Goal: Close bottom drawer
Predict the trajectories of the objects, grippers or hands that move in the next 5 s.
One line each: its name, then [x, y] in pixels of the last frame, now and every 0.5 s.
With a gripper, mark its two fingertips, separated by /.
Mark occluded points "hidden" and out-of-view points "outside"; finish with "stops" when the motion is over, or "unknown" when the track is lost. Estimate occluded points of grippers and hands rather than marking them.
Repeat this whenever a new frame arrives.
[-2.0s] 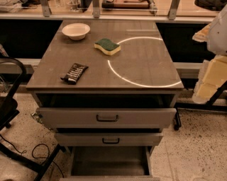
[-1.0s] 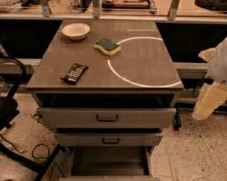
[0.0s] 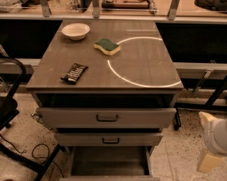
robot gripper with yellow fingers: [200, 113]/[200, 170] [197, 129]/[196, 176] [195, 121]/[194, 179] [198, 129]/[197, 180] [204, 141]/[202, 180] [206, 151]/[206, 180] [195, 167]/[208, 180] [192, 173]/[204, 180] [193, 165]/[197, 180] [190, 161]/[191, 180] [180, 168]/[184, 180]

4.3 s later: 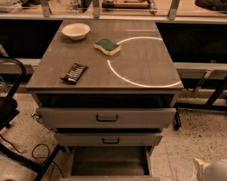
robot gripper with yellow fingers: [194, 159]/[193, 180] [183, 166]/[186, 180] [173, 172]/[179, 180] [163, 177]/[171, 180] [156, 179]/[163, 180] [149, 180]/[156, 180] [144, 180]/[151, 180] [143, 180]/[149, 180] [142, 180]/[148, 180] [139, 180]/[145, 180] [135, 180]/[140, 180]

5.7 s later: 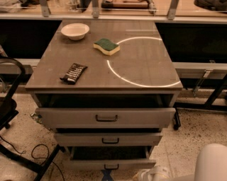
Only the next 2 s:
grey drawer with black handle: [110, 158] [110, 155] [110, 153] stops
robot gripper with yellow fingers: [133, 177]/[137, 180] [126, 170]/[130, 175] [119, 162]/[124, 168] [119, 161]/[123, 168] [117, 159]/[122, 165]

